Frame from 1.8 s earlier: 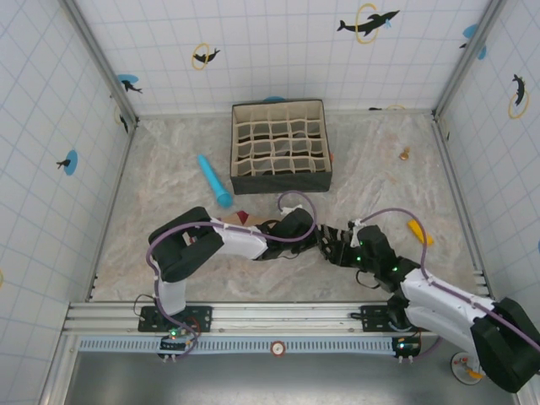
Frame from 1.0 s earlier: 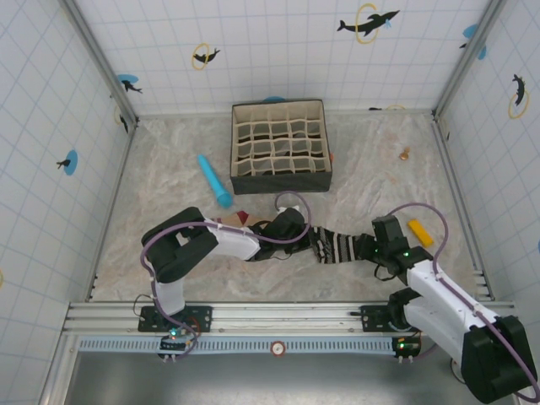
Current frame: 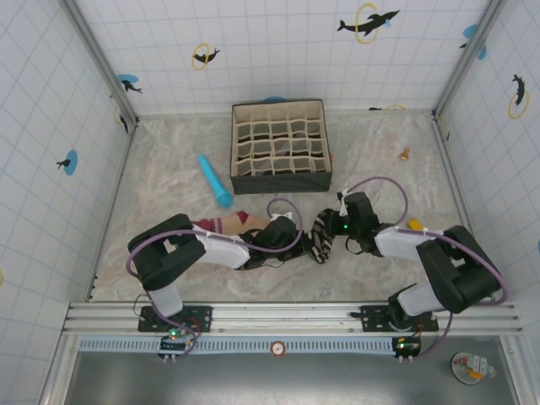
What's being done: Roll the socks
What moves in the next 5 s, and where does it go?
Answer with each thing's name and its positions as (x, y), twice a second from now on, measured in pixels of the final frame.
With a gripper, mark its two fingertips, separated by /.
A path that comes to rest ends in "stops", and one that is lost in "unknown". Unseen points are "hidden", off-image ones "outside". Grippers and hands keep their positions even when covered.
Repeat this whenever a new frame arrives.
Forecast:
black and white striped sock: (321, 235) (321, 238) (321, 237) (321, 236) (321, 236) (322, 235) (324, 233) (327, 231) (331, 232) (336, 230) (340, 228)
robot's left gripper: (312, 245)/(313, 244) (304, 246)/(306, 245) (300, 246)/(302, 246) (301, 246)/(302, 245) (301, 246)/(302, 246) (301, 247)/(303, 246) (301, 248)/(306, 245) (298, 248)/(312, 240) (299, 243)/(313, 237) (307, 239)/(319, 233) (318, 238)/(329, 233)
robot's right gripper: (325, 218)/(327, 218) (308, 213)/(319, 211) (306, 220)/(329, 210) (311, 268)/(327, 251) (309, 268)/(324, 250) (306, 258)/(316, 246) (312, 254)/(313, 252) (318, 244)/(320, 244) (324, 244)/(326, 245) (328, 241)/(329, 242) (332, 239)/(333, 240)

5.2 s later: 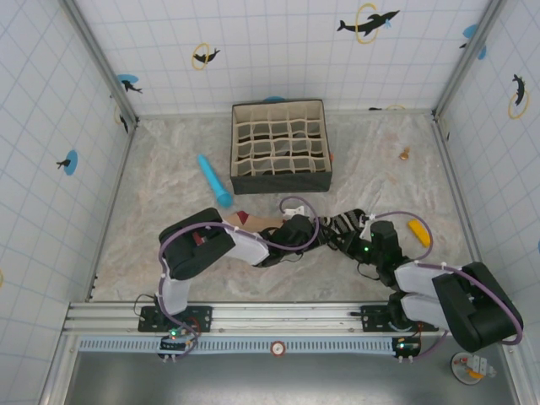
black and white striped sock: (342, 228) (339, 225) (324, 228) (325, 228) (325, 229) (326, 228) (327, 228) stops
robot's left gripper: (322, 235)/(330, 232) (320, 231)/(321, 230) (305, 234)/(306, 234) (307, 237)/(308, 237) (307, 238)/(308, 238) (306, 239)/(307, 239) (301, 243)/(314, 236) (298, 238)/(316, 229) (303, 237)/(319, 230) (310, 231)/(324, 224) (321, 224)/(321, 224)
robot's right gripper: (333, 238)/(334, 239) (333, 244)/(343, 248) (314, 262)/(332, 248) (310, 256)/(327, 238) (304, 249)/(319, 233) (309, 243)/(312, 240) (317, 240)/(318, 240) (323, 235)/(324, 235) (332, 234)/(332, 234) stops

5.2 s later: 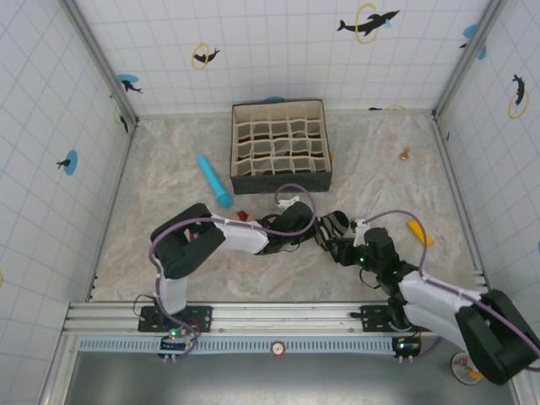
black and white striped sock: (331, 229) (323, 234) (316, 238) (314, 235) (314, 234) (315, 232) (316, 228) (320, 228) (322, 228) (315, 231) (312, 232)
robot's left gripper: (317, 225)/(319, 225) (303, 234)/(304, 233) (300, 238)/(302, 238) (296, 241)/(299, 240) (291, 245)/(307, 236) (296, 240)/(310, 233) (298, 238)/(312, 232) (306, 231)/(315, 226) (314, 227)/(316, 226) (303, 235)/(304, 234) (302, 238)/(303, 237)
robot's right gripper: (326, 242)/(339, 241) (308, 260)/(326, 244) (305, 265)/(319, 245) (303, 254)/(308, 247) (309, 246)/(311, 244) (313, 239)/(314, 238) (316, 234)/(317, 234) (320, 234)/(321, 234) (320, 235)/(333, 236) (303, 251)/(323, 236) (302, 255)/(317, 238)

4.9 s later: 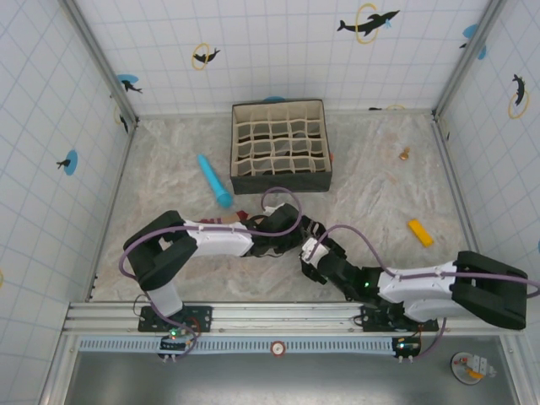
black and white striped sock: (312, 232) (311, 234) (316, 232) (323, 228) (324, 229) (329, 229) (333, 229) (336, 229) (337, 228) stops
robot's left gripper: (302, 237)/(303, 236) (301, 239)/(303, 238) (293, 245)/(311, 235) (306, 238)/(321, 231) (311, 236)/(325, 229) (319, 233)/(330, 227) (328, 230)/(330, 229) (329, 230)/(332, 230) (330, 230)/(332, 230) (324, 231)/(340, 229) (332, 230)/(343, 228)
robot's right gripper: (302, 258)/(318, 239) (307, 246)/(312, 242) (317, 242)/(319, 240) (323, 234)/(325, 233) (325, 234)/(327, 234) (330, 234)/(332, 235) (332, 237)/(339, 240) (333, 236)/(351, 242) (330, 233)/(346, 241) (337, 238)/(339, 239) (337, 238)/(340, 240)

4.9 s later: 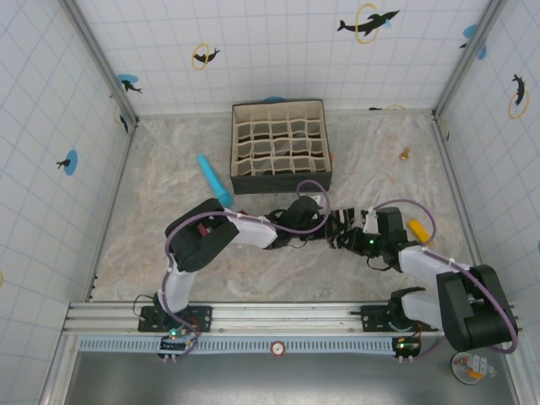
black and white striped sock: (341, 227) (341, 226) (341, 226) (341, 219) (338, 202) (335, 185) (316, 159) (306, 154) (300, 154) (296, 162) (294, 174)
robot's left gripper: (329, 230)/(342, 228) (337, 228)/(339, 228) (337, 229)/(339, 228) (337, 229)/(340, 228) (335, 228)/(350, 224) (320, 206)/(339, 205) (257, 170)/(276, 167) (235, 175)/(253, 170) (256, 167)/(270, 160) (279, 166)/(292, 160) (285, 175)/(298, 168)
robot's right gripper: (338, 239)/(340, 240) (337, 229)/(350, 235) (341, 220)/(356, 229) (337, 228)/(346, 233) (344, 230)/(345, 231) (343, 198)/(344, 198) (321, 168)/(322, 168) (312, 144)/(314, 143) (311, 151)/(313, 150) (303, 172)/(304, 172) (298, 180)/(300, 180)

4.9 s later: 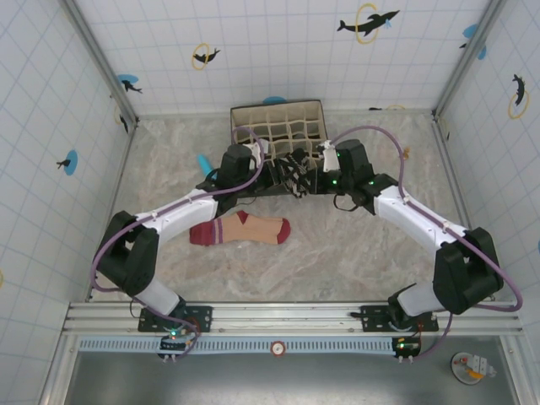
black and white striped sock: (294, 173) (294, 178) (297, 180) (298, 183) (300, 181) (304, 178) (304, 175) (306, 165) (304, 151) (300, 151) (297, 150)
robot's left gripper: (284, 175)/(297, 168) (288, 179)/(298, 173) (297, 176)/(298, 175) (298, 181)/(300, 179) (302, 179)/(303, 178) (303, 176)/(304, 175) (304, 172)/(305, 171) (299, 177)/(308, 170) (256, 158)/(274, 152) (236, 173)/(256, 169) (230, 173)/(246, 169)
robot's right gripper: (299, 180)/(301, 180) (298, 184)/(299, 185) (300, 183)/(304, 184) (316, 168)/(328, 175) (302, 178)/(313, 185) (300, 184)/(305, 188) (301, 181)/(303, 183) (302, 174)/(304, 175) (301, 157)/(305, 157) (301, 161)/(305, 160) (303, 161)/(308, 159)

